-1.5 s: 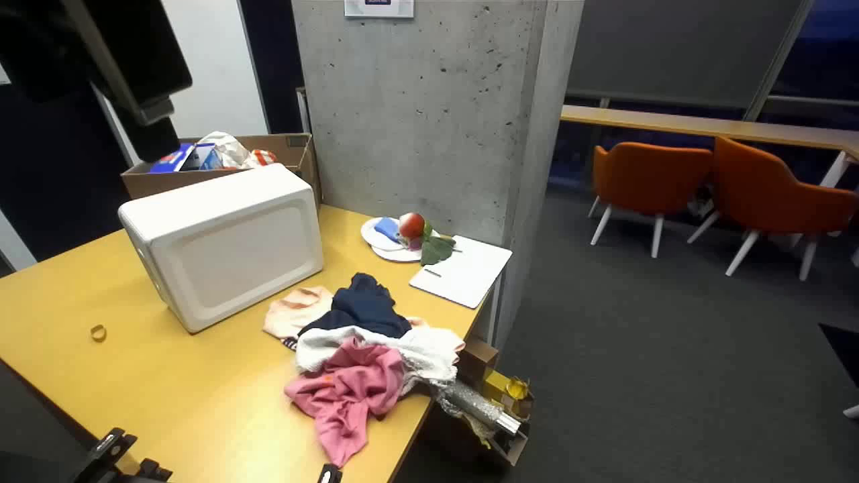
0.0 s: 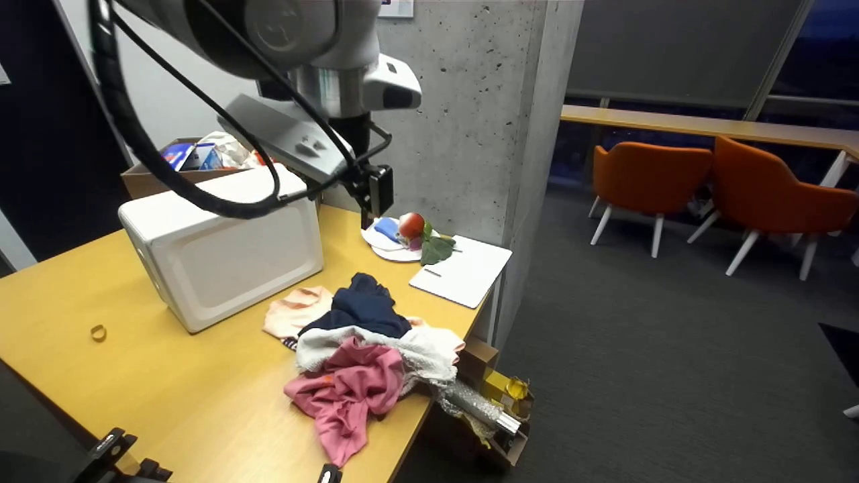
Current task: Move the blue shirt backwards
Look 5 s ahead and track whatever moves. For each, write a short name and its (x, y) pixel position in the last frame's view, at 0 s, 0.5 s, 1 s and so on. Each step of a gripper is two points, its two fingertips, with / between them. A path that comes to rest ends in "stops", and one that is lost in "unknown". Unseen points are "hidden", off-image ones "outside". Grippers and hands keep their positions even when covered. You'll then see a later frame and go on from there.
dark blue shirt: (360, 311) (360, 311) (360, 311) (360, 311) (360, 311) (359, 314) (362, 311) (367, 307) (371, 302) (383, 288) (380, 276)
gripper: (366, 224)/(317, 199) (374, 276)/(335, 255) (380, 292)/(345, 275) (368, 296)/(334, 280) (362, 311)/(328, 295) (357, 319)/(333, 310) (347, 315)/(344, 313) (360, 291)/(358, 291) (381, 270)/(379, 270) (396, 242)/(395, 242) (388, 219)/(387, 218)

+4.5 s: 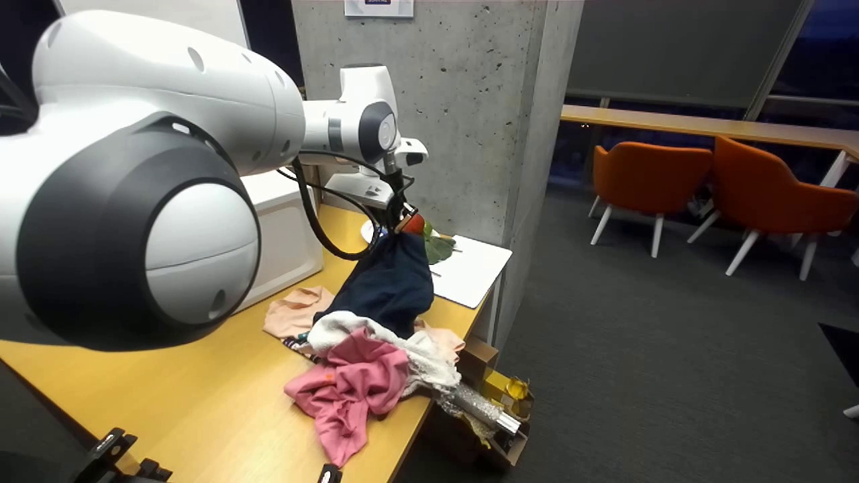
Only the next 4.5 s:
dark blue shirt: (384, 287) (379, 275) (365, 259) (345, 248) (345, 226) (357, 193) (366, 161) (362, 170) (361, 198) (360, 215)
pink shirt: (349, 389) (350, 385) (353, 377) stops
white cloth: (393, 349) (393, 344) (389, 335) (385, 328) stops
gripper: (396, 240)/(395, 240) (387, 217)/(386, 217) (348, 196)/(347, 195) (319, 187)/(318, 186) (329, 163)/(328, 162) (347, 117)/(345, 116) (349, 71)/(348, 70) (349, 74)/(347, 74) (349, 113)/(347, 113) (355, 142)/(342, 139)

